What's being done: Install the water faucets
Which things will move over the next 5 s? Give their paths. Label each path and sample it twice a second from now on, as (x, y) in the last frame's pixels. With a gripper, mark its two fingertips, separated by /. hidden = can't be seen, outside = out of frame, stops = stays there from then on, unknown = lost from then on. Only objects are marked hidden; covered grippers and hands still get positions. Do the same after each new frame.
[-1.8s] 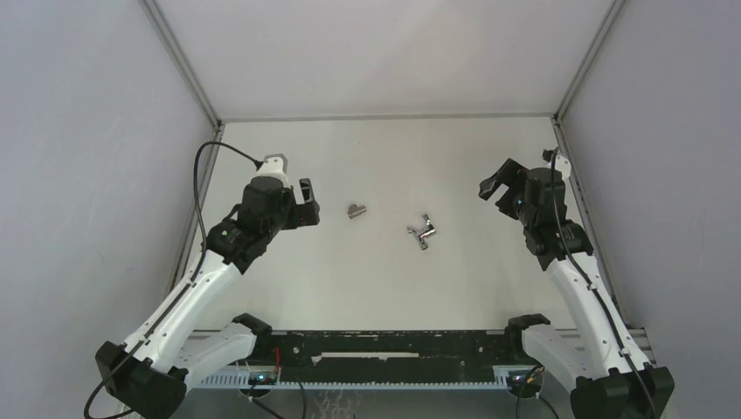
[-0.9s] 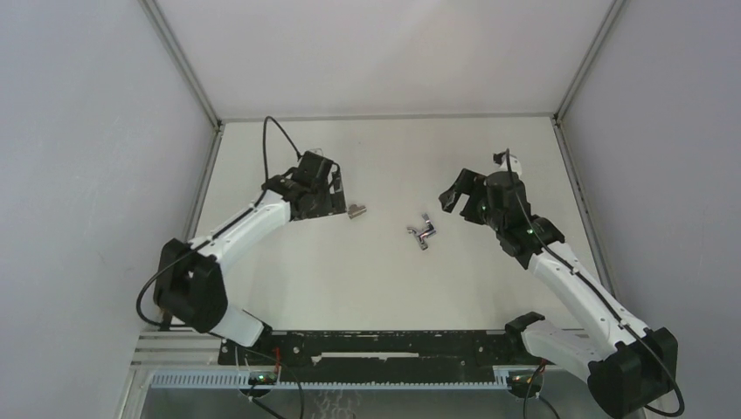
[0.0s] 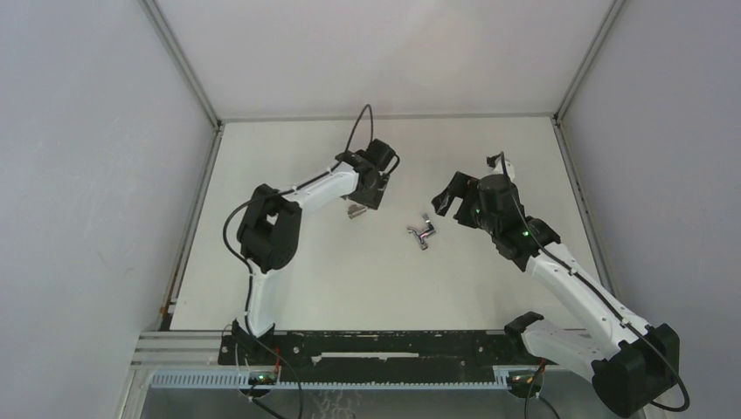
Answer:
metal tee pipe fitting: (357, 211) (357, 211) (355, 214) (358, 207) (371, 195) (381, 192) (383, 193) (387, 197) (400, 215) (398, 235) (397, 242)
robot's left gripper: (348, 198)/(369, 205) (362, 204)/(372, 213) (359, 212)/(363, 216) (365, 211)/(365, 211) (378, 187)/(378, 187) (387, 185)/(387, 185) (389, 187)/(389, 187) (373, 192)/(400, 187) (376, 219)/(389, 228) (387, 229)/(394, 234) (393, 235)/(397, 238)
robot's right gripper: (435, 201)/(464, 210) (436, 202)/(466, 212) (438, 202)/(467, 212) (435, 203)/(464, 212) (409, 215)/(430, 221) (383, 208)/(401, 213) (377, 199)/(386, 202) (379, 201)/(382, 202) (398, 226)/(398, 224) (400, 246)/(398, 243) (398, 251)/(396, 248)

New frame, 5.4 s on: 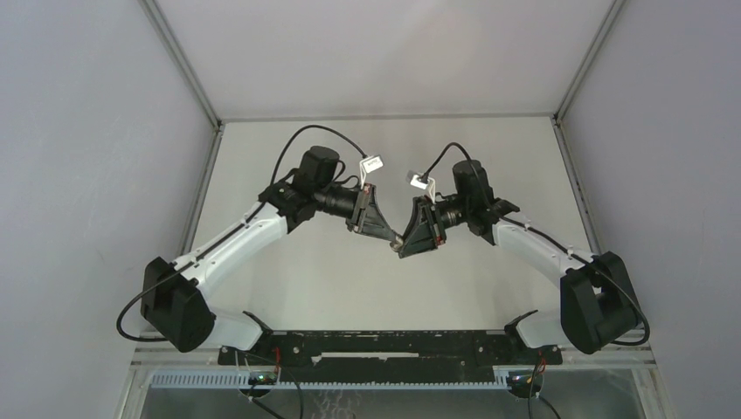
metal tee pipe fitting: (397, 243) (372, 225) (365, 213) (368, 209) (370, 208) (370, 208) (370, 208) (370, 208) hidden hidden hidden
robot's left gripper: (395, 238)/(395, 238) (372, 221)/(372, 221) (366, 210)/(366, 210) (370, 208)/(370, 208) (366, 207)/(383, 207) (353, 177)/(375, 175) (332, 186)/(356, 182) (335, 187)/(358, 183) (347, 194)/(368, 192) (379, 224)/(395, 224) (396, 231)/(409, 232)
robot's right gripper: (397, 253)/(396, 250) (415, 222)/(429, 221) (464, 210)/(484, 218) (463, 214)/(485, 222) (452, 214)/(477, 222) (425, 225)/(449, 229) (423, 221)/(438, 225) (432, 228)/(441, 232) (434, 228)/(439, 230) (417, 215)/(422, 214) (427, 207)/(432, 208)

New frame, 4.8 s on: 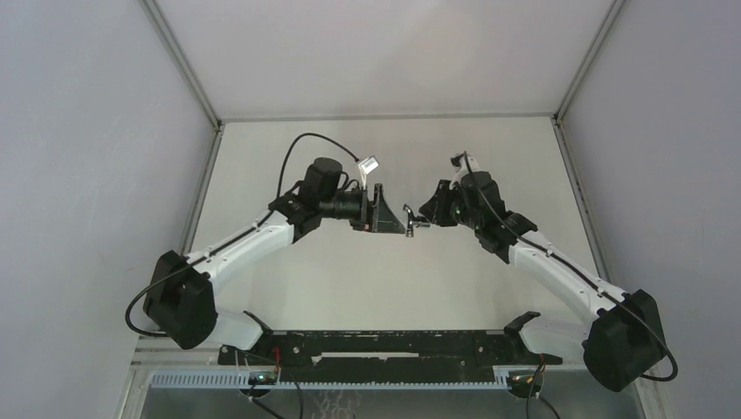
chrome faucet: (416, 221) (420, 217) (420, 217) (421, 217) (406, 231) (397, 247) (397, 249) (397, 255) (401, 242) (419, 220) (421, 213)
robot's left gripper: (391, 228)/(405, 230) (405, 226)/(416, 225) (409, 232)/(415, 231) (414, 230)/(414, 230) (392, 239)/(392, 239) (378, 253)/(378, 253) (378, 255)/(378, 256) (377, 261)/(377, 262) (372, 230)/(380, 255) (381, 213)/(391, 225) (404, 217)/(406, 227)
robot's right gripper: (422, 209)/(426, 209) (428, 212)/(433, 214) (428, 214)/(432, 216) (428, 212)/(435, 216) (417, 235)/(428, 224) (403, 246)/(409, 227) (387, 255)/(388, 241) (384, 255)/(383, 253) (394, 235)/(395, 232) (419, 206)/(420, 203) (419, 201)/(419, 199)

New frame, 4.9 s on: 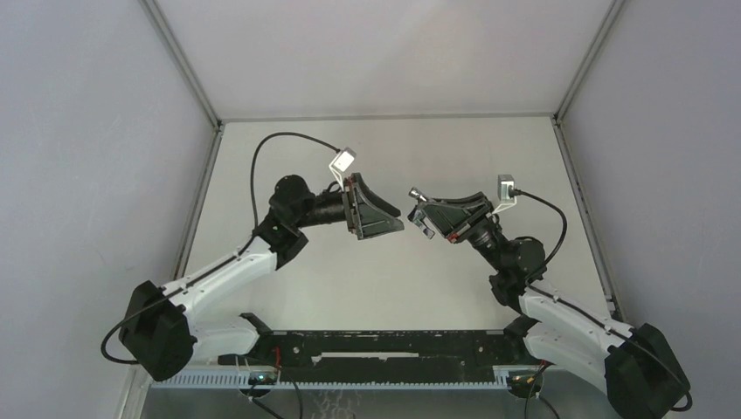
robot's left gripper: (401, 213)/(404, 224) (415, 219)/(412, 226) (416, 220)/(415, 222) (418, 226)/(418, 228) stops

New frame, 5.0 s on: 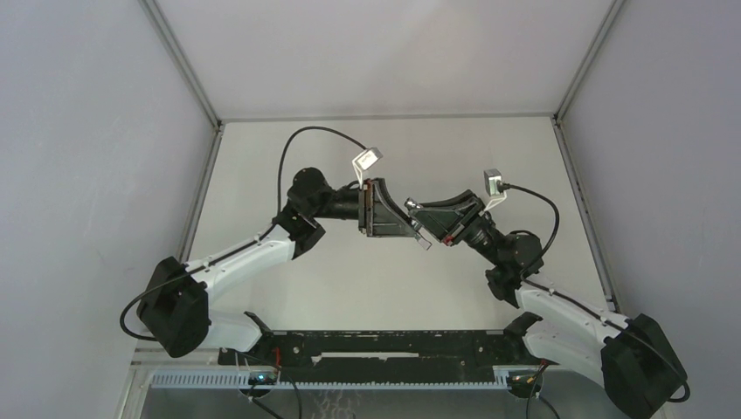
metal tee pipe fitting: hidden (370, 208) (370, 208) (370, 208) (370, 208) (370, 209) (370, 209) (370, 210) (365, 228) (369, 232) (370, 233)
chrome faucet: (418, 223) (432, 221) (441, 229) stops
robot's left gripper: (417, 227)/(415, 232) (367, 189)/(385, 196) (342, 202)/(373, 204) (360, 203)/(383, 212) (368, 207)/(381, 213) (365, 209)/(376, 213) (368, 213)/(375, 216) (372, 214)/(375, 215) (366, 233)/(370, 235) (367, 233)/(379, 237) (369, 233)/(378, 236)
robot's right gripper: (410, 208)/(409, 204) (424, 208)/(426, 204) (434, 218)/(440, 216) (444, 223)/(450, 222) (443, 225)/(449, 223) (440, 224)/(446, 223) stops

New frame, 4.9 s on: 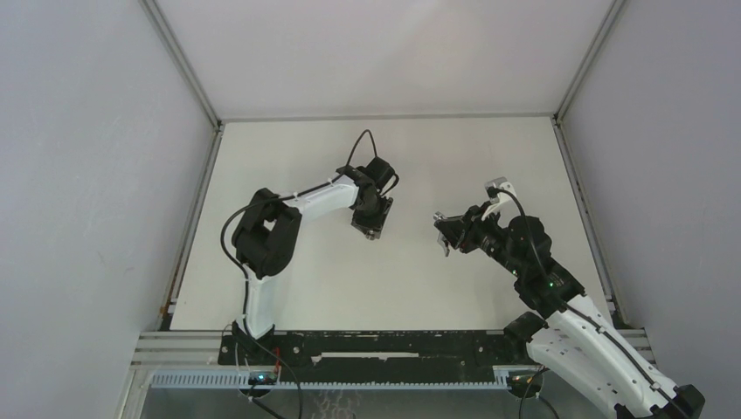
metal tee pipe fitting: (370, 233) (370, 233) (368, 201) (373, 195) (373, 210) (374, 223) (372, 232) stops
chrome faucet: (442, 231) (442, 231) (439, 240) (428, 241) (420, 234) (411, 240) (410, 241) (402, 243) (399, 240) stops
robot's left gripper: (368, 233)/(379, 236) (371, 235)/(376, 236) (373, 219)/(378, 220) (378, 196)/(379, 195) (375, 213)/(376, 211) (377, 228)/(377, 226) (375, 236)/(375, 233) stops
robot's right gripper: (437, 222)/(443, 220) (437, 222)/(442, 220) (427, 237)/(432, 233) (413, 241)/(417, 233) (408, 229)/(413, 221) (397, 242)/(400, 236) (400, 243)/(401, 239) (388, 246)/(389, 242) (387, 242)/(387, 239) (385, 234)/(386, 232) (384, 235)/(384, 232)

